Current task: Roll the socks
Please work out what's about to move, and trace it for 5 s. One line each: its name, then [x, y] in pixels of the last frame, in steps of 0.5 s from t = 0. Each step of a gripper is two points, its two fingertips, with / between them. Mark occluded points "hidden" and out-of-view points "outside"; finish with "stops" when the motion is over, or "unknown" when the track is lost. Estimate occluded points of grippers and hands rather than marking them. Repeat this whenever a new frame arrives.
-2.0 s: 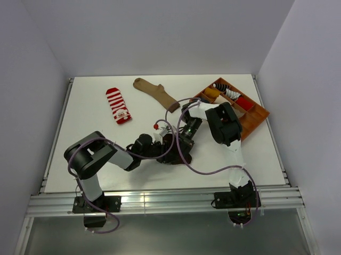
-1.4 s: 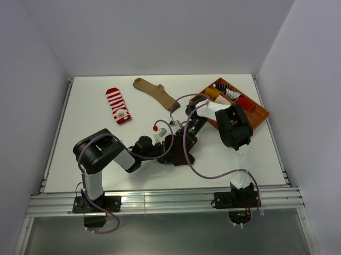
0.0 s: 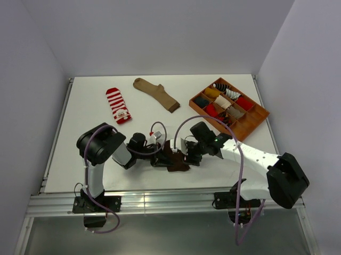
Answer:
robot's left gripper: [173, 165]/[173, 165] [173, 166]/[173, 166] [172, 166]/[172, 166] [172, 166]/[172, 166] [169, 165]/[171, 164] [167, 161]/[169, 160] [161, 159]/[164, 158] [165, 156]/[169, 157] [173, 160]/[177, 162] [174, 162]/[177, 164] [176, 163]/[177, 164]
robot's right gripper: [185, 164]/[185, 153] [182, 173]/[179, 161] [181, 175]/[178, 164] [178, 168]/[177, 165] [177, 168]/[176, 166] [177, 169]/[176, 167] [181, 169]/[180, 168] [181, 168]/[181, 167] [180, 166]/[181, 166] stops

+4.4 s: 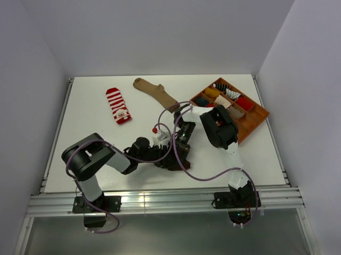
dark brown sock: [177, 158] [177, 159] [178, 159] [177, 159] [175, 160] [173, 161] [173, 161] [172, 161] [171, 162] stops
robot's left gripper: [174, 162]/[177, 164] [176, 163]/[177, 163] [177, 163]/[178, 164] [177, 163]/[178, 164] [173, 164]/[173, 164] [170, 166]/[171, 166] [170, 166]/[171, 165] [170, 167]/[170, 166] [170, 167]/[170, 166] [167, 164]/[169, 163] [160, 156]/[162, 155]
robot's right gripper: [180, 165]/[181, 165] [180, 165]/[181, 164] [181, 164]/[182, 162] [182, 155]/[183, 153] [189, 149]/[190, 143] [184, 166]/[183, 154] [180, 175]/[177, 164] [177, 171]/[175, 162] [176, 167]/[176, 164] [178, 169]/[177, 166] [178, 170]/[177, 167]

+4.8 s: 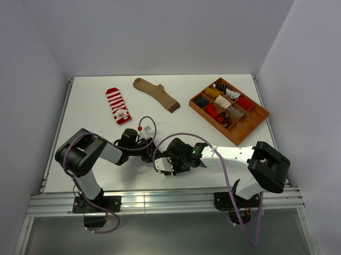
robot's left gripper: [163, 159]/[165, 158] [153, 155]/[154, 155] [149, 155]/[152, 156] [161, 162]/[166, 165] [165, 162]/[171, 165] [168, 162]/[174, 166] [170, 163]/[176, 168] [173, 166]/[176, 168] [176, 167]/[177, 168] stops
robot's right gripper: [178, 170]/[177, 167] [179, 170]/[178, 167] [179, 169]/[179, 167] [178, 170]/[178, 168] [180, 170]/[180, 168] [180, 170]/[181, 168] [180, 170]/[181, 168] [181, 169]/[181, 168] [182, 169]/[183, 167] [180, 165]/[182, 163] [180, 152]/[181, 148]

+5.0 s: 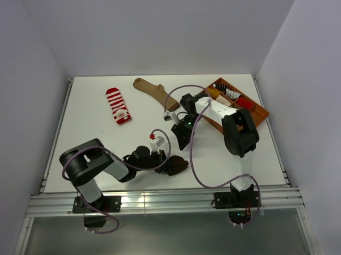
robot's left gripper: [175, 167]/[176, 167] [173, 166]/[174, 166] [172, 166]/[172, 166] [172, 166]/[172, 165] [171, 165]/[172, 165] [168, 164]/[170, 164] [160, 157]/[164, 155] [149, 154]/[153, 153] [153, 157]/[159, 158] [160, 155]/[167, 158] [162, 156]/[168, 159]
robot's right gripper: [180, 150]/[182, 146] [187, 149]/[188, 142] [181, 166]/[180, 154] [178, 172]/[176, 161] [176, 167]/[175, 164] [174, 167]/[174, 164] [173, 167]/[173, 164] [174, 165]/[173, 162] [174, 163]/[173, 161] [178, 163]/[177, 162] [177, 163]/[177, 161]

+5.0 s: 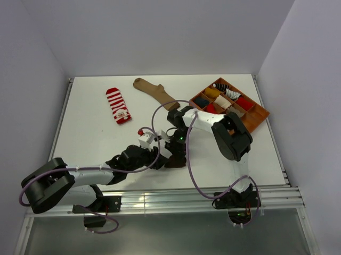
dark brown sock: [175, 161] [175, 161] [176, 161] [177, 161] [178, 161] [181, 160] [182, 159] [184, 157] stops
robot's left gripper: [162, 156]/[168, 159] [168, 157]/[174, 161] [169, 158]/[175, 162] [172, 159]/[175, 160] [174, 158]/[176, 159] [176, 158]/[178, 159] [178, 156]/[180, 157] [180, 155]/[181, 156] stops
robot's right gripper: [177, 163]/[177, 161] [177, 163]/[177, 161] [178, 162]/[178, 161] [179, 162]/[179, 161] [180, 162]/[180, 161] [181, 160]/[182, 158] [183, 154]/[185, 150] [190, 141]/[192, 138] [200, 142]/[203, 134] [192, 160]/[193, 147] [187, 165]/[186, 152]

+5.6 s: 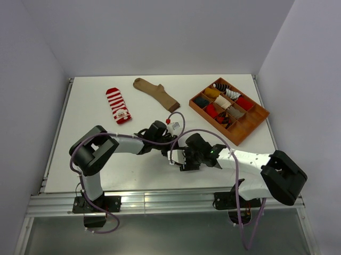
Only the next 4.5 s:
dark brown sock: [185, 159] [184, 160] [182, 160] [180, 160] [182, 157] [186, 144] [211, 121] [239, 118] [241, 125] [240, 129]
robot's left gripper: [181, 158]/[183, 158] [181, 158]/[182, 158] [178, 158]/[180, 158] [172, 157]/[174, 157] [166, 155]/[168, 154] [164, 151]/[165, 151] [163, 146]/[164, 146] [165, 140]/[165, 140] stops
robot's right gripper: [187, 165]/[186, 154] [186, 163]/[185, 158] [184, 163]/[183, 158] [182, 162]/[181, 157] [182, 160]/[182, 155] [187, 150]/[188, 145] [210, 126]/[213, 122] [237, 119]/[241, 116] [240, 127]/[244, 124] [239, 132]/[242, 128]

